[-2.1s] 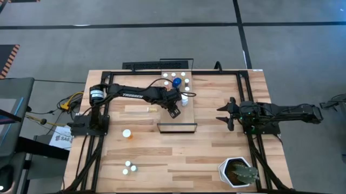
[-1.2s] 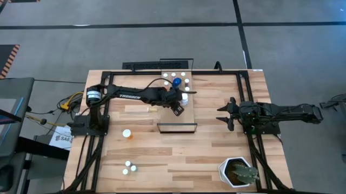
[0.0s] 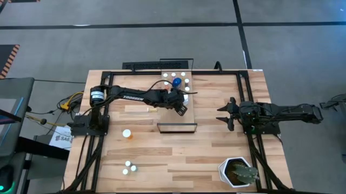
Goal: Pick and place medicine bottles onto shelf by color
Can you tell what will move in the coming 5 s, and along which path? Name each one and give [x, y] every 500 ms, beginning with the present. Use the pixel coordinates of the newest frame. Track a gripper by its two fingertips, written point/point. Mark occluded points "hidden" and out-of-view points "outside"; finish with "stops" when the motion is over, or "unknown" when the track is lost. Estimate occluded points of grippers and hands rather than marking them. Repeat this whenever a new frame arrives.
robot's left gripper: [177, 101]/[181, 104] [177, 99]/[181, 102] [176, 100]/[181, 103] [177, 101]/[180, 103] [175, 101]/[177, 103] [160, 104]/[163, 106] [137, 112]/[140, 113] [136, 116]/[139, 117] [136, 118]/[140, 119] [136, 108]/[141, 109] [136, 104]/[141, 105]

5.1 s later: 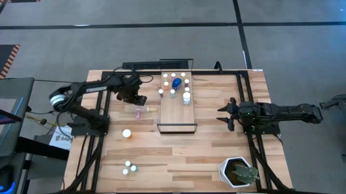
robot's left gripper: [136, 103]/[141, 105] [135, 106]/[141, 108] [135, 107]/[141, 109] [135, 108]/[141, 110] [135, 109]/[139, 110] [134, 109]/[139, 111] [132, 109]/[138, 111] [132, 106]/[137, 107] [133, 110]/[139, 110] stops

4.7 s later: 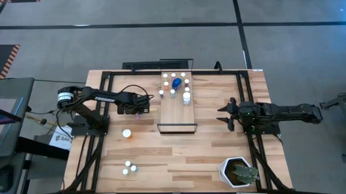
pink medicine bottle: [137, 115] [143, 107] [148, 100] [154, 98] [160, 99] [166, 100] [168, 100] stops
robot's left gripper: [134, 111]/[140, 111] [137, 108]/[140, 109] [145, 93]/[148, 95] [154, 94]/[156, 97] [159, 94]/[161, 97] [168, 96]/[170, 99] [168, 96]/[170, 98] [169, 96]/[170, 99] stops

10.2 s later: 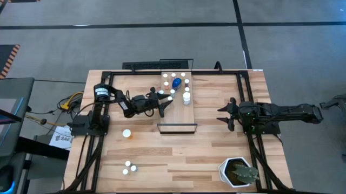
yellow medicine bottle: [152, 110] [152, 110] [152, 110] [152, 110] [152, 110] [152, 110] [152, 110] hidden hidden [141, 119] hidden
robot's left gripper: [171, 96]/[173, 100] [169, 92]/[171, 97] [149, 96]/[151, 101] [147, 102]/[148, 107] [149, 107]/[150, 112] [149, 108]/[150, 113] [146, 111]/[146, 114] [139, 115]/[138, 118] [138, 119]/[140, 121] [138, 121]/[144, 121] [140, 119]/[144, 122]

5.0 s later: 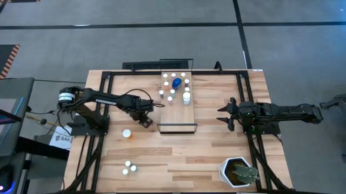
robot's left gripper: [140, 119]/[144, 122] [143, 115]/[141, 122] [146, 116]/[139, 118] [143, 123]/[136, 124] [143, 123]/[136, 122] [144, 120]/[137, 120] [146, 119]/[139, 118] [145, 121]/[138, 121] [146, 120]/[139, 120] [145, 117]/[141, 119] [144, 117]/[143, 120]

